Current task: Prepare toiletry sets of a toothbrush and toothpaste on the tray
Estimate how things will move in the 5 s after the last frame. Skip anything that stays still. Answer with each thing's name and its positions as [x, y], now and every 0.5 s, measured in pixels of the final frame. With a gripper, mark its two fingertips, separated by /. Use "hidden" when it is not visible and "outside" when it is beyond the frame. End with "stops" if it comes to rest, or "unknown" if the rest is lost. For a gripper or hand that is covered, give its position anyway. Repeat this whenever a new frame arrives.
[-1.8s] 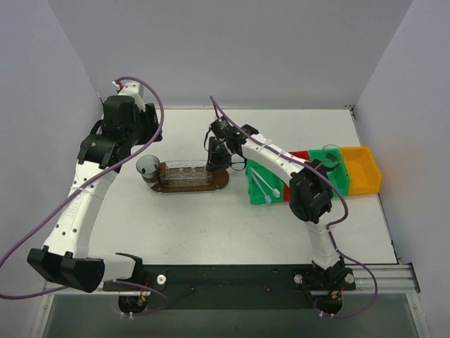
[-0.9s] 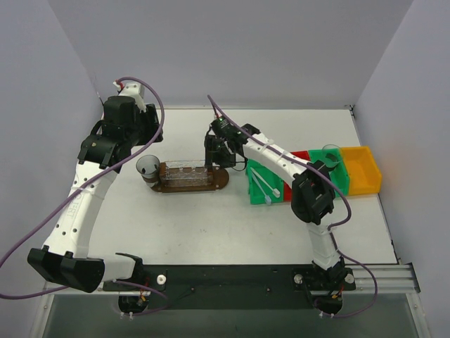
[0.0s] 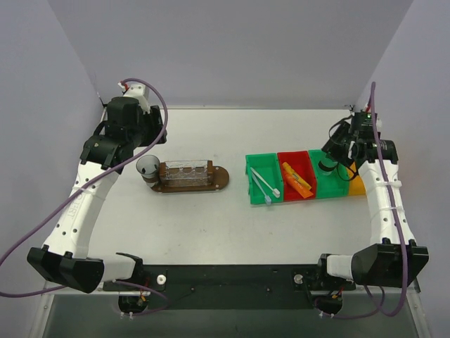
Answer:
clear cup with brown band: [329, 159] [329, 159] [329, 159] [329, 159] [330, 157] [330, 151] [296, 145] [237, 156] [217, 152] [210, 156] [214, 158]
robot's left gripper: [150, 133]/[165, 131] [148, 132]/[164, 130] [145, 131]/[161, 129] [145, 131]/[161, 129] [146, 132]/[162, 130] [150, 126]/[165, 125] [173, 125]/[187, 125] [202, 136]/[216, 137] [202, 147]/[216, 149] [200, 152]/[205, 153] [201, 151]/[201, 151]
robot's right gripper: [325, 150]/[335, 157] [342, 162]/[351, 168] [341, 161]/[348, 167] [340, 160]/[345, 164] [339, 161]/[341, 162] [344, 154]/[346, 156] [305, 148]/[307, 149] [247, 156]/[250, 157] [227, 151]/[229, 152] [221, 155]/[223, 156] [215, 156]/[222, 158]

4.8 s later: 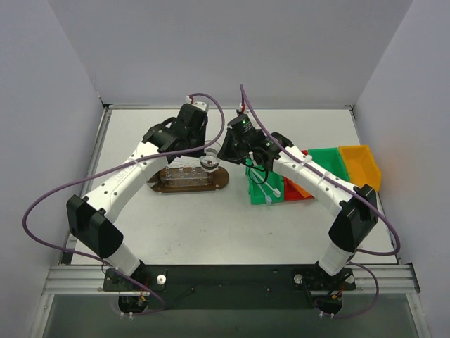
clear cup with brown band: [211, 156] [219, 161] [221, 173] [222, 177] [224, 177] [224, 175] [229, 179] [231, 180] [229, 177] [228, 173] [225, 170]
robot's left gripper: [200, 151]/[200, 151] [209, 154]/[209, 154] [214, 165]/[214, 165] [216, 169]/[216, 169] [219, 167]/[219, 167] [219, 166]/[219, 166] [224, 153]/[230, 156] [215, 142]/[226, 147] [174, 129]/[187, 130] [166, 129]/[180, 129] [164, 131]/[180, 131]
robot's right gripper: [217, 156]/[222, 157] [221, 153]/[232, 156] [234, 162]/[245, 163] [232, 171]/[241, 170] [232, 173]/[240, 172] [233, 171]/[236, 171] [239, 176]/[242, 176] [242, 177]/[245, 177] [240, 169]/[242, 170] [238, 169]/[241, 170] [236, 167]/[238, 167]

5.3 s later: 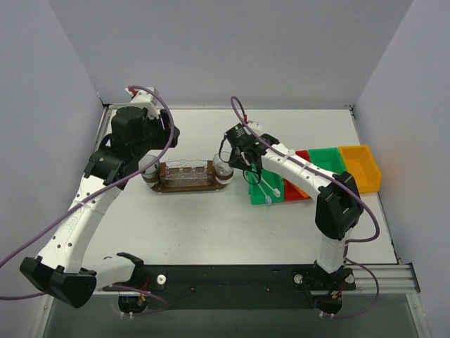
robot's right gripper: [234, 165]/[236, 165] [233, 164]/[236, 164] [232, 164]/[235, 165] [232, 164]/[234, 165] [228, 160]/[234, 162] [224, 159]/[236, 162] [223, 157]/[238, 160] [231, 139]/[245, 143] [291, 171]/[299, 178] [308, 190]/[313, 198] [307, 192]/[311, 199]

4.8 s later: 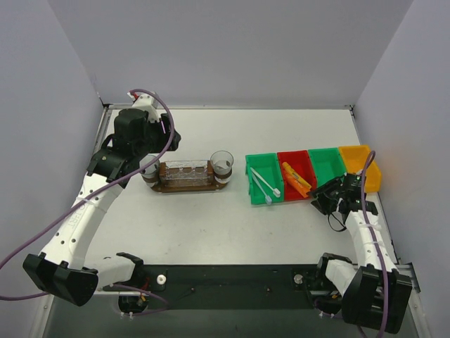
orange toothpaste tube: [298, 185] [298, 185] [297, 185] [297, 184] [298, 181] [300, 173] [302, 166] [271, 164] [238, 162] [222, 166] [218, 169]
robot's left gripper: [165, 137]/[179, 136] [164, 137]/[179, 136] [164, 135]/[179, 135] [163, 135]/[178, 135] [163, 135]/[178, 134] [163, 135]/[179, 135] [180, 133]/[194, 136] [218, 142]/[228, 153] [230, 144]/[235, 155] [230, 153]/[234, 162] [228, 161]/[229, 161]
robot's right gripper: [308, 194]/[312, 202] [307, 192]/[310, 198] [307, 190]/[309, 195] [309, 188]/[310, 192] [310, 185]/[310, 187] [314, 169]/[315, 171] [315, 160]/[317, 161] [294, 142]/[296, 143] [250, 149]/[252, 149] [229, 154]/[231, 154] [228, 153]/[229, 153]

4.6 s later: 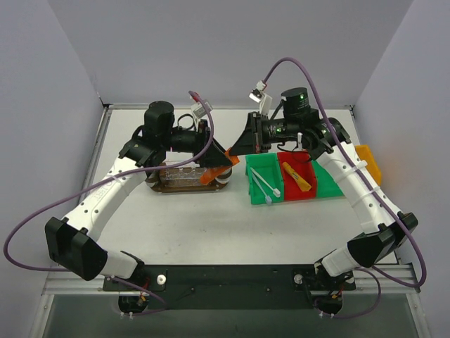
orange toothpaste tube: [219, 168] [217, 170] [208, 155] [199, 144] [195, 142] [204, 150] [217, 166] [221, 174] [216, 172] [187, 158] [163, 157]
robot's left gripper: [229, 156]/[232, 162] [228, 161]/[228, 161] [214, 137]/[214, 137] [203, 130]/[203, 130] [198, 128]/[198, 128] [189, 130]/[202, 127] [201, 137]/[211, 139] [208, 150]/[215, 152] [215, 154]/[215, 154] [182, 139]/[182, 139] [160, 145]/[160, 145]
robot's right gripper: [229, 153]/[230, 152] [227, 152]/[229, 152] [219, 147]/[228, 147] [195, 152]/[207, 150] [187, 148]/[194, 147] [198, 153]/[204, 152] [215, 179]/[219, 176] [215, 183]/[219, 179] [216, 184]/[220, 179] [231, 170]/[243, 163] [237, 155]/[251, 150]

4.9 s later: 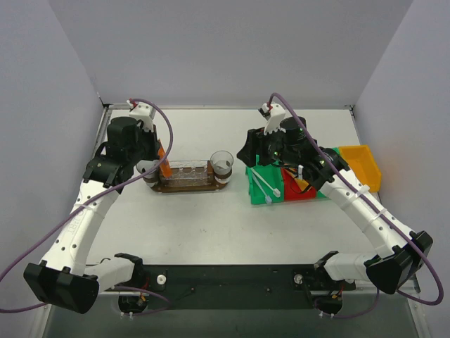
orange toothpaste tube: [162, 158] [167, 151] [169, 155] [169, 156] [170, 158] [170, 161] [171, 165] stops
robot's left gripper: [159, 144]/[159, 144] [163, 139]/[163, 139] [165, 142]/[165, 142] [165, 143]/[165, 143] [167, 147]/[167, 147] [167, 149]/[167, 149] [169, 153]/[169, 153] [169, 154]/[169, 154] [168, 154]/[170, 154] [162, 151]/[175, 154] [154, 126]/[172, 128]
robot's right gripper: [238, 155]/[252, 150] [231, 152]/[245, 148] [228, 152]/[242, 148] [227, 154]/[241, 151] [227, 154]/[240, 151] [226, 155]/[240, 152] [226, 155]/[240, 152] [226, 155]/[240, 152] [226, 155]/[240, 153] [227, 156]/[240, 153] [262, 145]/[275, 146]

